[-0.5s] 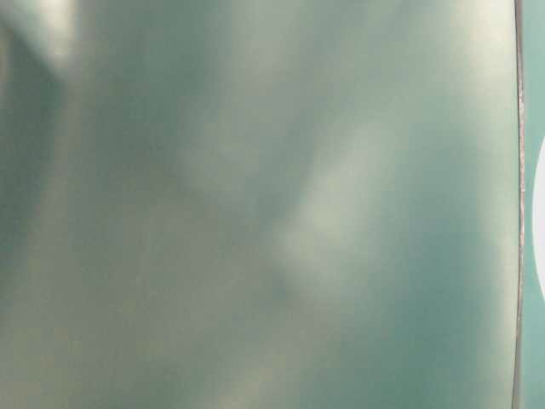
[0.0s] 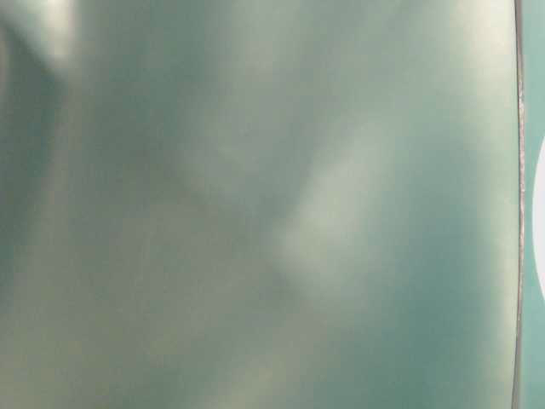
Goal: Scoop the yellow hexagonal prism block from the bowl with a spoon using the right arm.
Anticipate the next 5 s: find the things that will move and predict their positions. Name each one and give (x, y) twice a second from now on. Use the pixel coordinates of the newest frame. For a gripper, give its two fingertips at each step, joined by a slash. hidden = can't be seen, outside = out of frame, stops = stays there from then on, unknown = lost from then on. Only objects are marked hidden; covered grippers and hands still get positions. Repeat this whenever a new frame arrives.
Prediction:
red plastic spoon: hidden hidden hidden hidden hidden hidden hidden hidden (535, 22) (515, 109) (532, 114)
robot's right gripper: outside outside outside outside outside outside outside outside outside (471, 76)/(460, 91) (541, 101)/(528, 114)

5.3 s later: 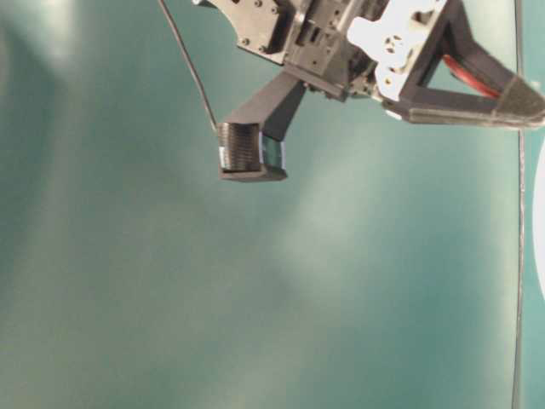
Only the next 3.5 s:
red plastic spoon: (533, 112) (536, 108) (537, 137) (538, 191) (504, 210) (438, 192) (348, 133) (338, 128)
yellow hexagonal prism block: hidden hidden hidden hidden hidden (442, 241) (343, 173) (331, 164)
robot's right gripper: (543, 99)/(531, 112) outside outside (534, 196)/(517, 194) (517, 197)/(501, 195) (396, 154)/(390, 160) (303, 56)/(306, 77) (298, 50)/(301, 72)

